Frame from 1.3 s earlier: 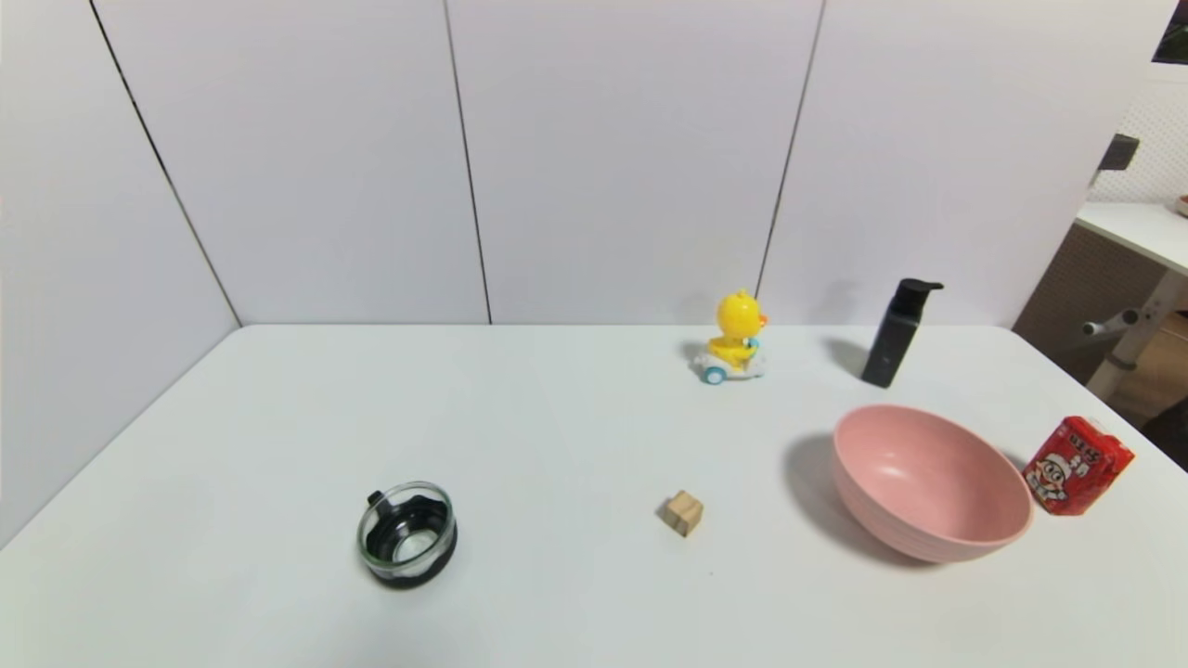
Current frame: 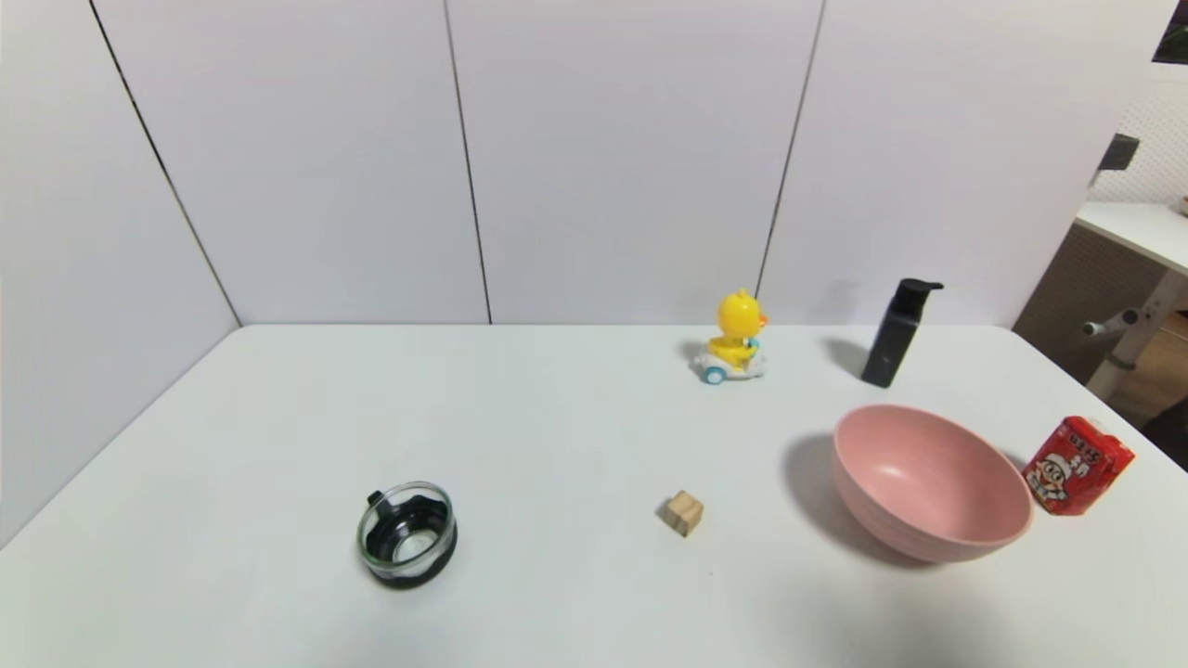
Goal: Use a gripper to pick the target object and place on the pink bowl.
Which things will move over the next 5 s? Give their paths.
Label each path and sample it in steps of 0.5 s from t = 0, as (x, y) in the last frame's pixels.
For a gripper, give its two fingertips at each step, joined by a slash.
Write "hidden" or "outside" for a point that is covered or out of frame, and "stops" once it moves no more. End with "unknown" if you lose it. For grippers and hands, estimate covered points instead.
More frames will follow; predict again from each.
pink bowl: (930, 482) (930, 482) (930, 482) (936, 481) (931, 480) (923, 480) (948, 484) (993, 496) stops
robot's right gripper: outside (987, 190)/(1065, 116) (722, 402)/(765, 302) (686, 537)/(717, 440) (675, 566)/(708, 483) (662, 553)/(696, 476) (664, 534)/(700, 459) (668, 519)/(704, 442) (673, 532)/(708, 453) (672, 553)/(706, 473) (670, 559)/(703, 479)

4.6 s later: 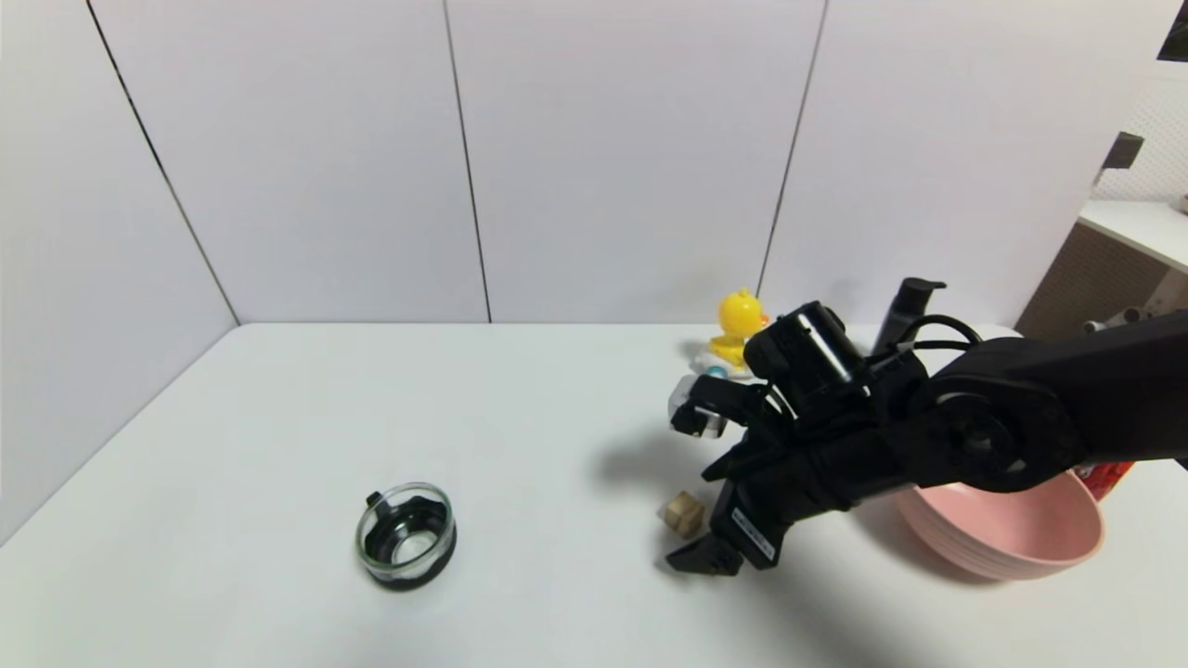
small wooden block: (683, 512) (683, 512) (683, 512) (685, 500) (791, 368) (912, 339) (973, 399) (977, 457) (983, 499) (986, 521) (986, 521)
robot's right gripper: (672, 555)/(706, 475) (669, 559)/(702, 479) (675, 533)/(691, 495) (679, 514)/(687, 497) (747, 383)/(758, 369) (932, 313)/(948, 302) (978, 428)/(993, 415) (966, 462)/(993, 436) (961, 449)/(1015, 405) (1081, 501)/(1165, 431) outside

